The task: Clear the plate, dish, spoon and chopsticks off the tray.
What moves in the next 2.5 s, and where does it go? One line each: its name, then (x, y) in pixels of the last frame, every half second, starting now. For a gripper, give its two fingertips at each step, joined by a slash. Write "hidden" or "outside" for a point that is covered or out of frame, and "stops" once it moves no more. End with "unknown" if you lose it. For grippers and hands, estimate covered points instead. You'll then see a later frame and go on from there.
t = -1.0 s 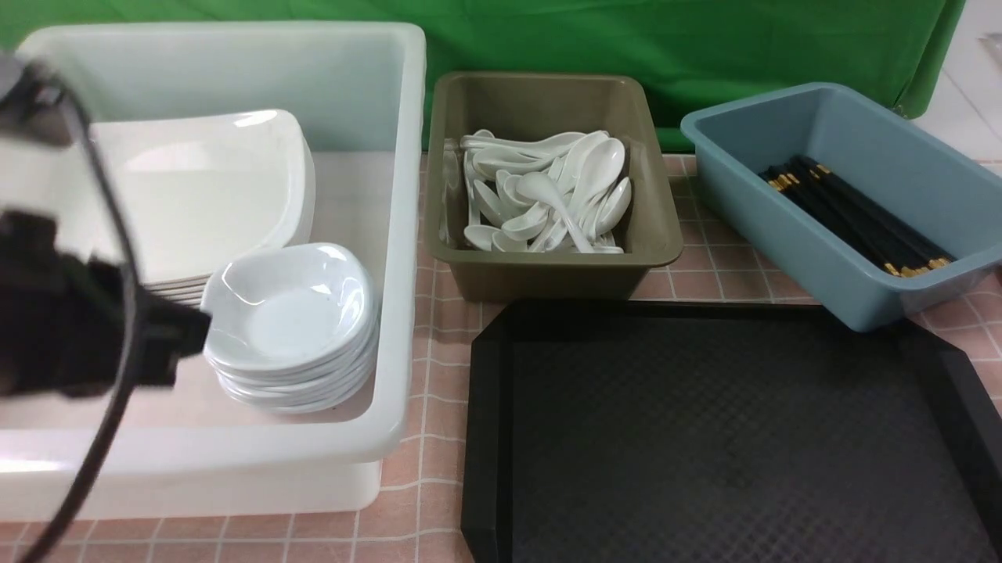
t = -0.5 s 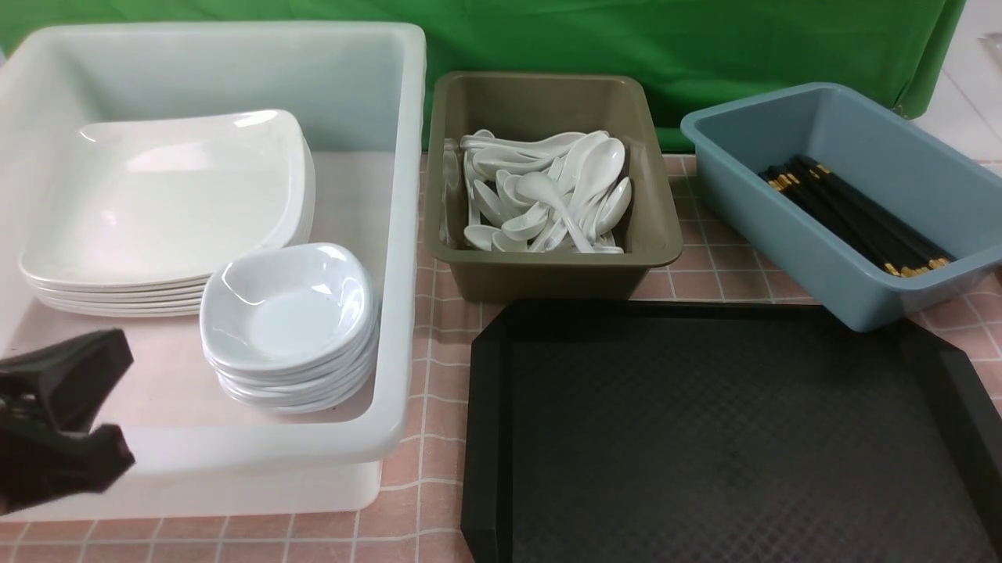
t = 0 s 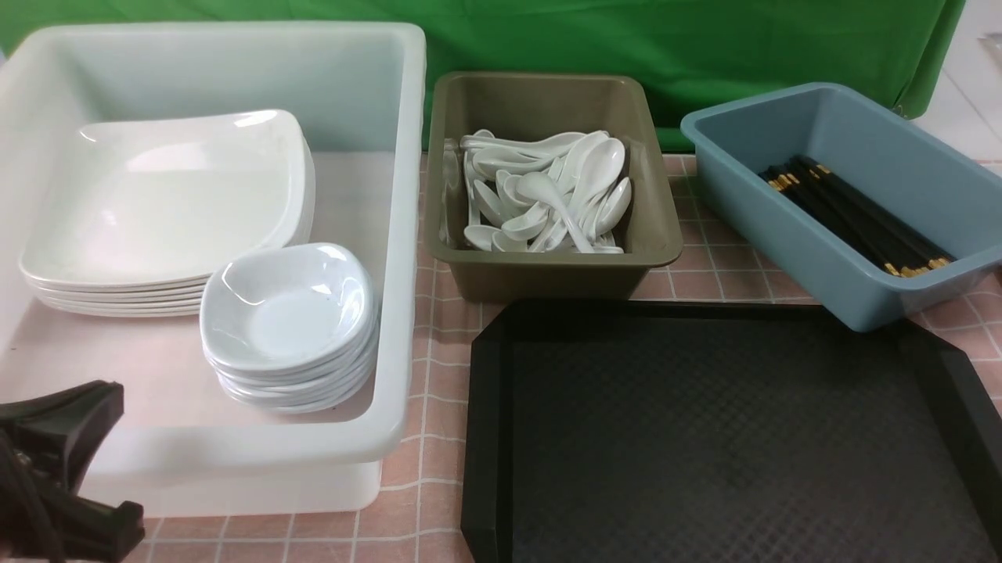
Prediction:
robot's left gripper: (112, 397)/(113, 397) (18, 437)/(19, 437) outside stops

